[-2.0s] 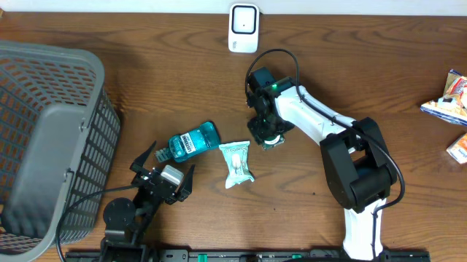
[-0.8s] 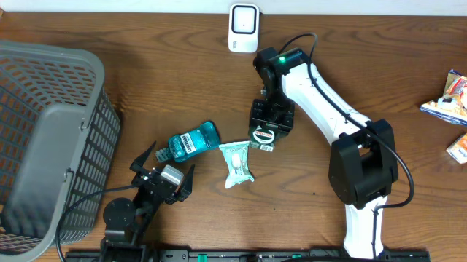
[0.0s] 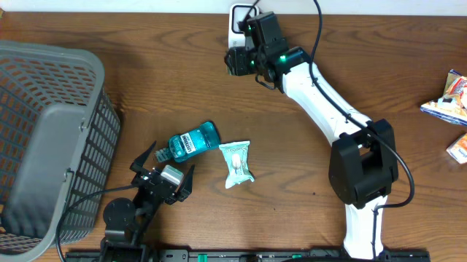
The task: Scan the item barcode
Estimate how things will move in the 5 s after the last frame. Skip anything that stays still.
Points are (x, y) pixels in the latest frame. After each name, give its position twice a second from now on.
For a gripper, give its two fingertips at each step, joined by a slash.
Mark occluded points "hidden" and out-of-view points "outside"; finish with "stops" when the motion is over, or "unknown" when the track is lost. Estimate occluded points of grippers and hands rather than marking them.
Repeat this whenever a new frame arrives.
small dark green box with round label: hidden hidden (227, 15) hidden hidden hidden (414, 94) stops
robot's right gripper: (227, 57)/(243, 55) (221, 16)/(238, 9) (230, 12)/(247, 6) (242, 18)/(259, 14) (354, 38)/(373, 38) (400, 80)/(425, 86) (372, 58)/(409, 65) (247, 101)/(280, 96) (219, 150)/(248, 139) (224, 163)/(246, 154) (245, 165)/(250, 162)

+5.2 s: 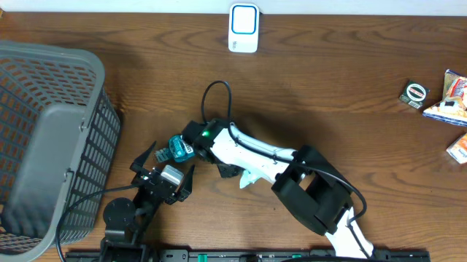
mint green packet: (242, 165) (240, 162) (232, 154) (229, 144) (232, 139) (237, 111) (243, 65) (246, 36) (258, 36) (325, 40) (379, 57)
robot's right gripper: (246, 165)/(248, 164) (237, 170)/(238, 169) (226, 155)/(226, 155) (222, 147)/(221, 146) (227, 142)/(227, 141) (239, 119)/(240, 118) (249, 67)/(251, 67) (245, 33)/(247, 32) (258, 34)/(260, 34) (334, 39)/(337, 39) (431, 59)/(434, 60)

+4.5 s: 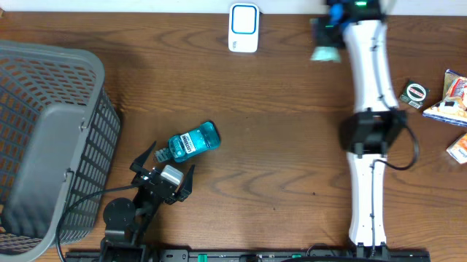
mint green packet: (325, 40) (379, 57) (433, 74) stops
teal mouthwash bottle: (190, 143) (190, 143) (190, 143) (190, 143) (190, 143) (190, 143) (194, 149) (196, 154) stops
robot's right gripper: (334, 39)/(337, 39) (431, 59)/(434, 60) (408, 38)/(439, 56) (272, 49)/(299, 65) (189, 120)/(220, 134) (178, 132)/(202, 154) (203, 133)/(224, 147) (236, 120)/(266, 124) (201, 129)/(219, 147) (186, 140)/(204, 165) (190, 140)/(206, 166)

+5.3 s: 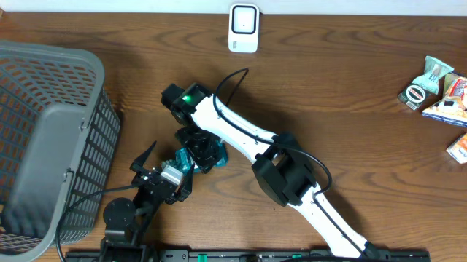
teal mouthwash bottle: (196, 158) (224, 140) (242, 130) (241, 132) (243, 132) (251, 131) (254, 127) (255, 125) (255, 125) (252, 127) (254, 136)
robot's right gripper: (190, 150)/(206, 171) (225, 129)/(245, 135) (243, 107)/(274, 104) (231, 121)/(263, 119) (235, 123)/(260, 125) (249, 124)/(255, 123) (246, 120)/(252, 118) (250, 118)/(254, 117) (241, 126)/(245, 125) (249, 128)/(250, 127) (252, 126)/(253, 125)

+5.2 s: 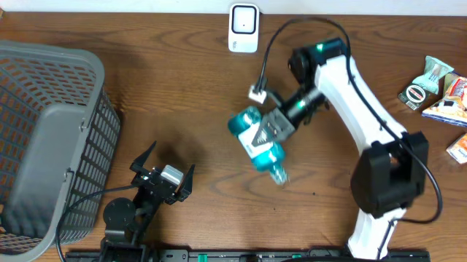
teal mouthwash bottle: (258, 143) (262, 162) (257, 126) hidden hidden hidden (269, 37) (396, 93) (397, 99) (400, 103) (401, 103)
robot's right gripper: (254, 147)/(256, 146) (259, 170)/(260, 168) (251, 125)/(252, 121) (246, 84)/(248, 79) (245, 41)/(246, 36) (246, 18)/(247, 13) (268, 37)/(270, 32) (372, 68)/(377, 65) (396, 91)/(420, 87) (377, 71)/(417, 69) (397, 54)/(457, 55)

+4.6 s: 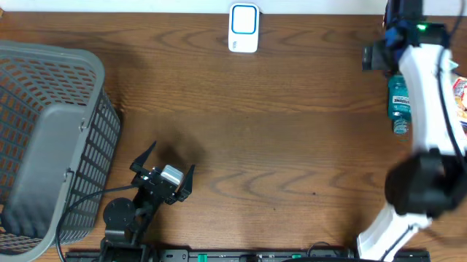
robot's left gripper: (158, 144)/(191, 165) (158, 144)/(191, 165) (158, 144)/(191, 165) (158, 145)/(191, 165) (158, 144)/(191, 165) (158, 144)/(191, 165) (158, 144)/(191, 165) (157, 144)/(190, 164) (128, 147)/(167, 151) (125, 148)/(164, 150) (123, 148)/(162, 150)
robot's right gripper: (373, 56)/(416, 56) (408, 67)/outside (435, 209)/outside (401, 185)/(462, 193) (367, 139)/(412, 145) (354, 144)/(392, 152) stops

